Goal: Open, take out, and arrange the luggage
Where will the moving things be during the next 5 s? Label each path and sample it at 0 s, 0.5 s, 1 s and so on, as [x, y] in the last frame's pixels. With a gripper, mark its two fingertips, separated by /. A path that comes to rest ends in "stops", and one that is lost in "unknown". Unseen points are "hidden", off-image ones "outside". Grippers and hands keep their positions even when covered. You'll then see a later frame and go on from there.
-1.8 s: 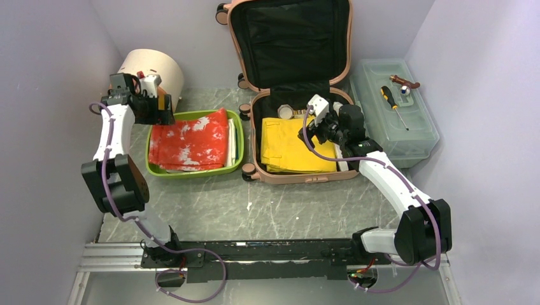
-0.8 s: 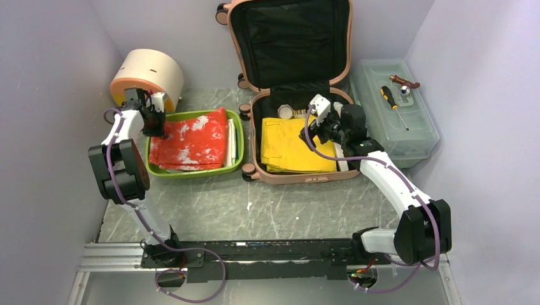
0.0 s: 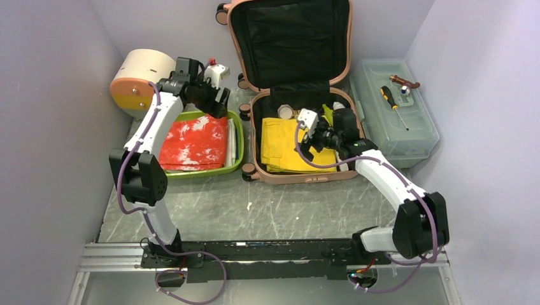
robot's left gripper: [211, 105]/[227, 114] [206, 110]/[225, 121] [205, 108]/[223, 119] [206, 109]/[225, 120] [212, 106]/[230, 115] [237, 112]/[252, 114] [255, 120]/[267, 106] [271, 138]/[285, 122] [274, 136]/[287, 118] stops
robot's right gripper: [294, 150]/[304, 127] [277, 165]/[276, 143] [273, 171]/[272, 150] [275, 155]/[276, 153] [284, 142]/[284, 139] [288, 136]/[289, 133] [288, 135]/[290, 133] [290, 134]/[291, 132] stops

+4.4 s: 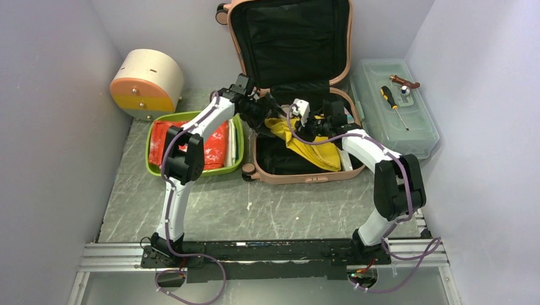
folded yellow garment: [306, 143] [308, 143] [308, 143] [310, 144] [308, 146] [302, 144] [290, 135] [261, 118] [236, 112] [218, 120] [205, 126]
long white box: [343, 153] [343, 153] [343, 153] [342, 153] [342, 153] [341, 153] [337, 155] [333, 157] stops
robot's left gripper: [276, 137]/[289, 119] [276, 138]/[290, 121] [277, 139]/[291, 122] [280, 138]/[290, 127] [288, 133]/[289, 132] [284, 135]/[285, 134] [275, 120]/[277, 120] [248, 105]/[249, 104] [203, 100]/[204, 100] [188, 113]/[189, 112] [187, 118]/[188, 118]
robot's right gripper: [293, 133]/[294, 131] [293, 134]/[294, 131] [291, 136]/[292, 133] [288, 138]/[288, 136] [284, 146]/[291, 125] [301, 126]/[312, 107] [304, 134]/[318, 120] [306, 142]/[320, 130] stops

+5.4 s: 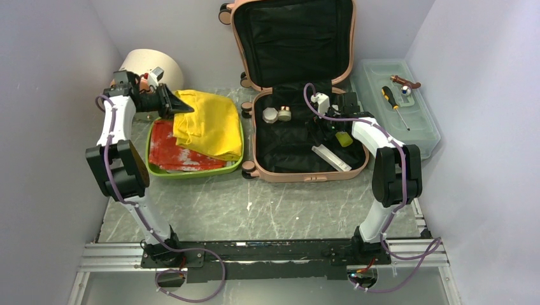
folded yellow garment: [208, 124] [233, 96] [264, 100] [242, 120] [232, 124] [221, 131] [212, 135] [206, 136] [199, 137] stops
robot's left gripper: [194, 111]/[194, 109] [224, 79]/[225, 78] [253, 82]/[253, 81] [223, 106]/[224, 105] [208, 116]/[209, 114] [199, 129]/[200, 128] [190, 130]/[191, 129] [178, 128]/[180, 127] [173, 131]/[176, 129] [150, 115]/[169, 111] [173, 139]/[173, 139]

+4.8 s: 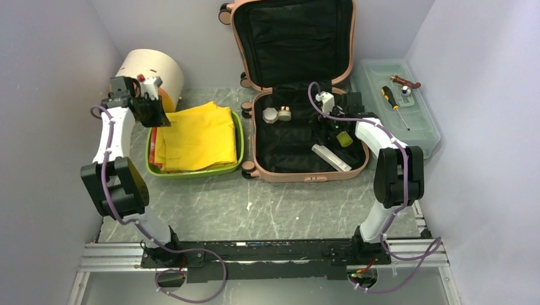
red and white tie-dye garment: [191, 142] [191, 142] [191, 142] [191, 142] [191, 142] [191, 142] [191, 142] [191, 142] [191, 142] [187, 144] [173, 154]
folded yellow garment: [197, 137] [197, 137] [197, 138] [197, 140] [197, 139] [197, 139] [197, 138] [197, 138] [196, 138] [192, 140] [174, 149]
green plastic tray: [195, 144] [195, 144] [195, 144] [195, 144] [195, 144] [195, 144] [195, 144] [195, 144] [195, 144] [191, 146] [177, 154]
robot's left gripper: [170, 124]/[170, 124] [172, 137]/[172, 137] [214, 137]/[214, 137] [227, 161]/[227, 161] [211, 142]/[211, 143] [208, 173]/[209, 175] [206, 178]/[207, 181] [206, 170]/[208, 174] [205, 171]/[207, 178] [206, 175]/[206, 175] [202, 180]/[202, 181]

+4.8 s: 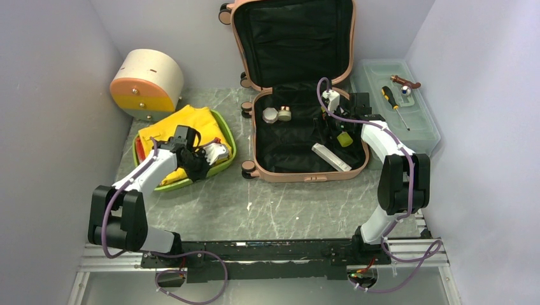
red and white tie-dye garment: [180, 149] [157, 165] [156, 169] [155, 173] [154, 176] [153, 176] [150, 179] [147, 186] stops
folded yellow garment: [182, 145] [156, 160] [156, 164] [156, 168] [157, 170] [156, 170] [153, 172] [148, 179] stops
green plastic tray: [184, 150] [161, 164] [159, 168] [158, 172] [157, 174] [156, 174] [153, 177] [149, 184] stops
robot's left gripper: [204, 177]/[204, 178] [194, 180]/[194, 181] [191, 172]/[192, 172] [195, 175]/[197, 175] [198, 149]/[208, 152] [199, 129]/[199, 129] [177, 127]/[177, 127] [156, 134]/[156, 134] [154, 135]/[154, 135] [204, 142]/[204, 142] [199, 173]/[199, 173]

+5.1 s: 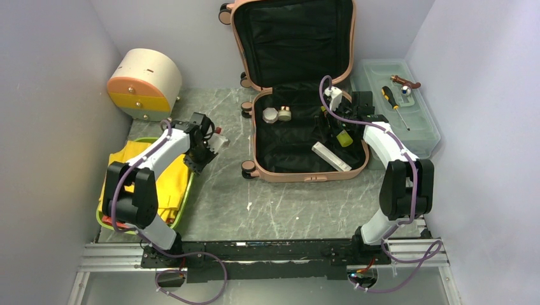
red and white tie-dye garment: [145, 188] [138, 188] [134, 189] stops
folded yellow garment: [145, 180] [138, 181] stops
green plastic tray: [146, 185] [139, 185] [136, 185] stops
round cream drawer organizer: [144, 83] [144, 83] [144, 83] [144, 83] [144, 83] [145, 84] [145, 85] [165, 86] [187, 87] [201, 88] [202, 88]
robot's left gripper: [198, 175]/[198, 175] [184, 175]/[184, 175] [187, 126]/[189, 128] [130, 56]/[130, 56] [103, 53]/[103, 53] [112, 60]/[112, 60] [123, 66]/[123, 66] [146, 91]/[146, 91] [175, 113]/[175, 113] [175, 104]/[175, 104] [144, 74]/[145, 74]
robot's right gripper: [310, 135]/[324, 123] [310, 135]/[324, 123] [310, 135]/[324, 123] [311, 135]/[325, 123] [314, 135]/[329, 124] [315, 134]/[330, 123] [315, 133]/[331, 122] [316, 131]/[332, 119] [316, 131]/[331, 119] [293, 141]/[305, 122] [259, 106]/[271, 87]

